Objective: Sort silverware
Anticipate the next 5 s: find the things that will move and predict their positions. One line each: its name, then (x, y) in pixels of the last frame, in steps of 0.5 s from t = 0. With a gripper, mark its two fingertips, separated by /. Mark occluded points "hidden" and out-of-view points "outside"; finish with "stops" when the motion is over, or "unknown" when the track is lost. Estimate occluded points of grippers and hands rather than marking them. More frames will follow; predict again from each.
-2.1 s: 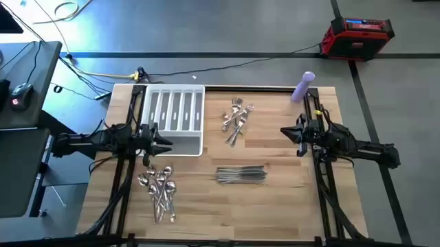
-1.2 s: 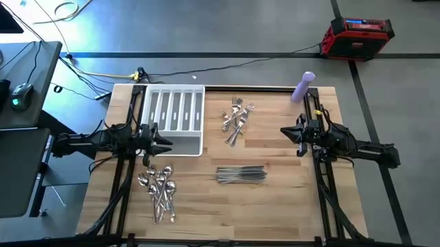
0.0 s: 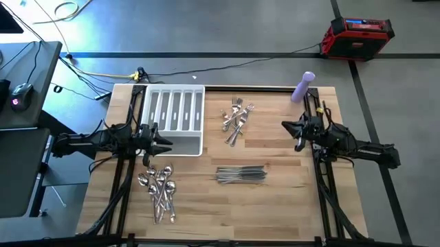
robot's left gripper: (173, 145)/(172, 149) (173, 140)/(173, 144) (173, 135)/(173, 138) (171, 126)/(172, 129) (169, 121)/(170, 124) stops
robot's right gripper: (281, 123)/(281, 123) (286, 112)/(286, 112) (265, 118)/(267, 115) (242, 121)/(248, 120) (231, 118)/(237, 115) (233, 118)/(239, 114) (236, 117)/(242, 114) (243, 119)/(249, 115) (237, 114)/(243, 113) stops

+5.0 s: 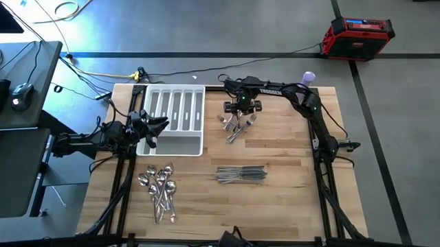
silver fork: (236, 115) (239, 115) (241, 116) (243, 116) (244, 117) (238, 116) (222, 113) (205, 109) (199, 109) (198, 113) (198, 113)
robot's right gripper: (236, 115)/(243, 115) (240, 114)/(241, 114) (240, 116)/(246, 115) (244, 119)/(251, 118) (242, 118)/(245, 118) (248, 108)/(248, 108) (204, 97)/(204, 97) (198, 99)/(198, 99) (197, 103)/(197, 103) (196, 107)/(198, 107) (198, 101)/(204, 99)

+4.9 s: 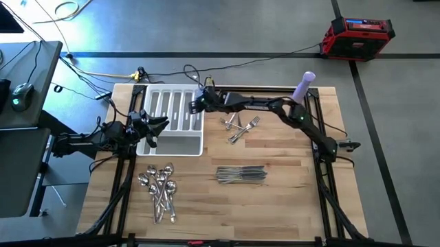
white cutlery tray: (173, 119) (173, 119) (173, 119) (173, 119) (173, 119) (174, 120) (175, 120) (181, 121) stops
silver fork: (198, 113) (198, 113) (197, 113) (197, 113) (197, 113) (198, 114) (200, 115) (207, 117) stops
robot's right gripper: (195, 104)/(201, 103) (193, 107)/(196, 106) (193, 102)/(193, 102) (196, 104)/(196, 104) (194, 107)/(194, 107) (201, 110)/(201, 110) (197, 110)/(197, 110) (207, 113)/(207, 113) (208, 103)/(208, 103) (209, 97)/(209, 97) (210, 98)/(210, 98)

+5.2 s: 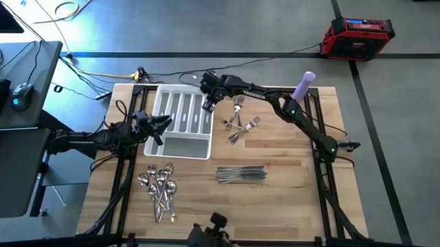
silver fork: (238, 113) (238, 113) (238, 113) (238, 113) (238, 113) (238, 113) (238, 113) (238, 113) (238, 113) (237, 113) (225, 112)
silver fork: (243, 130) (243, 130) (243, 130) (243, 130) (243, 130) (243, 130) (243, 130) (243, 130) (243, 130) (247, 131) (253, 133)
robot's right gripper: (210, 98)/(210, 98) (210, 103)/(210, 103) (206, 115)/(206, 115) (206, 118)/(206, 118) (204, 109)/(204, 109) (208, 103)/(208, 103) (232, 106)/(232, 106) (235, 122)/(241, 116) (236, 119)/(241, 116) (243, 117)/(243, 117) (210, 113)/(210, 113)

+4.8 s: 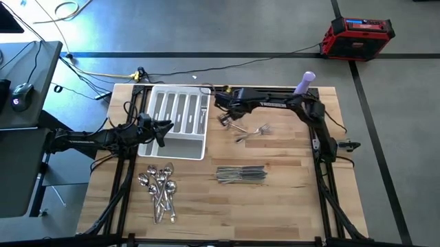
silver fork: (235, 113) (209, 112) (203, 116) stops
silver fork: (233, 125) (233, 126) (233, 126) (233, 126) (233, 126) (233, 126) (233, 126) (233, 126) (231, 124) (227, 122) (219, 120)
robot's right gripper: (234, 114)/(234, 114) (201, 108)/(201, 108) (200, 113)/(200, 113) (203, 112)/(203, 112) (203, 112)/(203, 112) (200, 112)/(206, 111) (221, 109)/(226, 106) (230, 129)/(234, 125) (231, 128)/(233, 126) (231, 122)/(231, 122) (203, 115)/(203, 115)

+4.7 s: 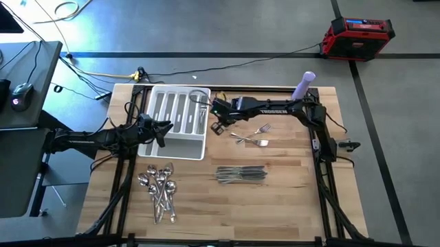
silver fork: (226, 121) (214, 118) (202, 115) stops
silver fork: (250, 140) (250, 140) (250, 140) (250, 140) (250, 140) (250, 140) (250, 140) (250, 141) (247, 139) (242, 133) (231, 127)
robot's right gripper: (222, 119)/(222, 119) (202, 116)/(202, 116) (201, 113)/(201, 113) (198, 116)/(199, 115) (197, 111)/(203, 109) (227, 114)/(232, 110) (249, 145)/(250, 138) (252, 145)/(253, 139) (248, 141)/(249, 137) (246, 131)/(246, 131) (210, 113)/(210, 113)

